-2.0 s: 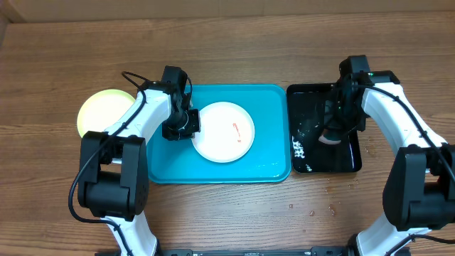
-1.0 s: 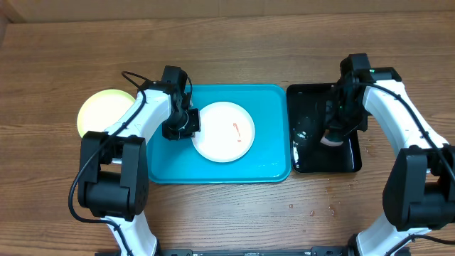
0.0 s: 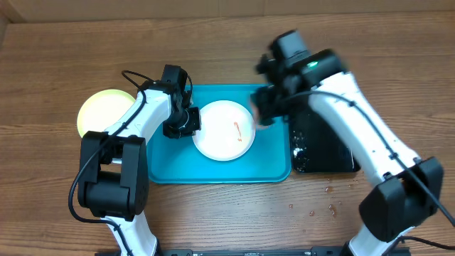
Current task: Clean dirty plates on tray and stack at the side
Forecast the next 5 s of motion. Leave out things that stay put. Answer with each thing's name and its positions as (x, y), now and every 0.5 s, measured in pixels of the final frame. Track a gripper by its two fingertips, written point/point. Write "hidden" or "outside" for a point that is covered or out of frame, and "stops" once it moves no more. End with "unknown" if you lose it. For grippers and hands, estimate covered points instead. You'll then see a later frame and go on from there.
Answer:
white plate: (224, 130) (223, 130) (223, 130) (223, 130) (220, 134) (223, 131) (223, 131) (223, 131) (223, 131) (223, 128) (222, 116)
green sponge: (262, 114) (250, 125) (246, 128) (245, 130) (240, 137) (227, 132) (277, 122) (315, 133) (321, 135) stops
robot's right gripper: (258, 114)/(258, 114) (241, 126)/(241, 126) (246, 124)/(246, 124) (245, 129)/(245, 129) (236, 139)/(236, 139) (221, 143)/(221, 143) (268, 117)/(268, 117) (321, 128)/(321, 128) (312, 129)/(332, 130) (354, 108)/(387, 120) (385, 95)/(416, 112)

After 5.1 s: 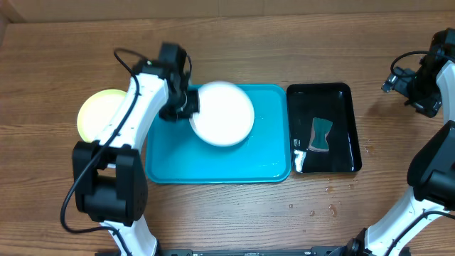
white plate: (222, 114) (259, 102) (297, 90) (334, 78) (331, 90) (328, 102) (266, 85) (172, 79) (106, 105) (98, 115) (109, 119)
robot's left gripper: (191, 112)/(191, 112) (226, 82)/(226, 82) (276, 87)/(276, 87) (307, 73)/(307, 74) (311, 72)/(311, 73) (300, 89)/(300, 89) (247, 80)/(247, 80) (130, 94)/(130, 94) (68, 127)/(68, 127) (76, 131)/(76, 131) (90, 124)/(108, 106)

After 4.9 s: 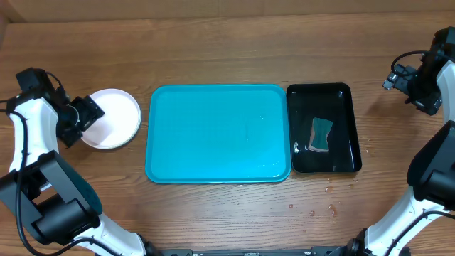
green sponge: (321, 135) (321, 135) (321, 135) hidden hidden hidden hidden hidden hidden hidden (321, 146)
black water tub: (323, 128) (323, 128) (323, 128) (323, 128) (323, 128) (323, 128) (323, 128) (323, 128) (323, 131) (322, 139) (322, 139)
robot's left gripper: (84, 133)/(104, 114) (131, 100)/(139, 95) (168, 116)/(169, 116) (183, 119)/(183, 119) (184, 119)/(184, 119) (184, 119)/(185, 118) (184, 118)/(185, 118) (184, 118)/(185, 118) (184, 118)/(185, 118) (184, 118)/(185, 118) (177, 124)/(177, 124)
robot's right gripper: (387, 89)/(417, 107) (387, 88)/(417, 106) (368, 86)/(385, 101) (352, 109)/(352, 109) (316, 148)/(316, 148) (306, 162)/(306, 162) (303, 168)/(303, 168) (304, 172)/(304, 172) (303, 176)/(303, 176) (296, 181)/(296, 181) (279, 164)/(279, 164)

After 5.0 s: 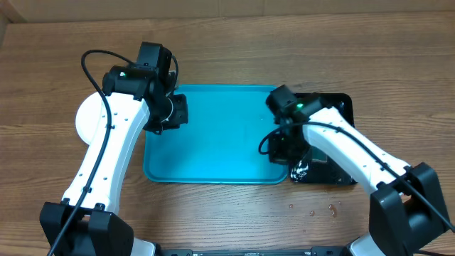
robot's left gripper: (177, 124)/(177, 124) (173, 154)/(173, 154) (174, 169)/(174, 169) (173, 178)/(173, 178) (173, 182)/(173, 182) (173, 183)/(173, 183) (174, 176)/(175, 176) (166, 130)/(194, 120) (179, 127)/(182, 126) stops
robot's right gripper: (279, 164)/(279, 164) (264, 168)/(264, 168) (270, 173)/(270, 173) (270, 174)/(270, 174) (273, 179)/(273, 179) (276, 183)/(276, 183) (270, 165)/(273, 165) (277, 107)/(313, 109) (309, 94)/(309, 94) (300, 105)/(301, 105) (292, 113)/(292, 113)

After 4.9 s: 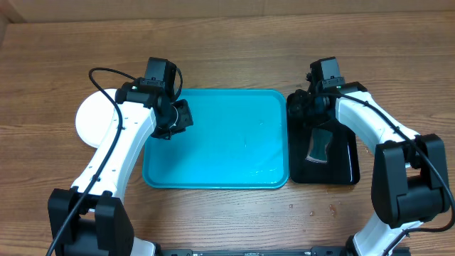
robot's left gripper: (181, 126)/(182, 126) (181, 127)/(182, 126) (181, 130)/(181, 130) (181, 144)/(181, 144) (180, 144)/(180, 144) (180, 144)/(180, 144) (180, 145)/(180, 145) (180, 145)/(180, 145) (180, 145)/(180, 145) (179, 144)/(180, 144) (164, 148)/(196, 138)
robot's right gripper: (293, 112)/(293, 112) (287, 115)/(287, 115) (295, 115)/(297, 115) (274, 156)/(274, 156) (276, 175)/(276, 175) (278, 177)/(278, 177) (277, 176)/(277, 176) (280, 180)/(280, 180) (279, 179)/(279, 179) (281, 180)/(281, 180) (261, 118)/(295, 116)

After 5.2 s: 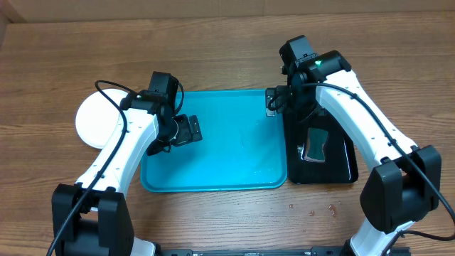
robot's left gripper: (164, 148)/(196, 137) (164, 148)/(196, 137) (164, 148)/(196, 137) (164, 147)/(196, 137) (164, 147)/(196, 137) (164, 148)/(196, 137) (164, 147)/(196, 137) (164, 147)/(196, 137) (164, 147)/(196, 136) (116, 144)/(157, 134) (85, 197)/(126, 188)
robot's right gripper: (270, 113)/(304, 113) (270, 113)/(305, 113) (292, 57)/(334, 58) (443, 107)/outside (392, 140)/(443, 132) (355, 137)/(393, 133) (321, 149)/(357, 141) stops

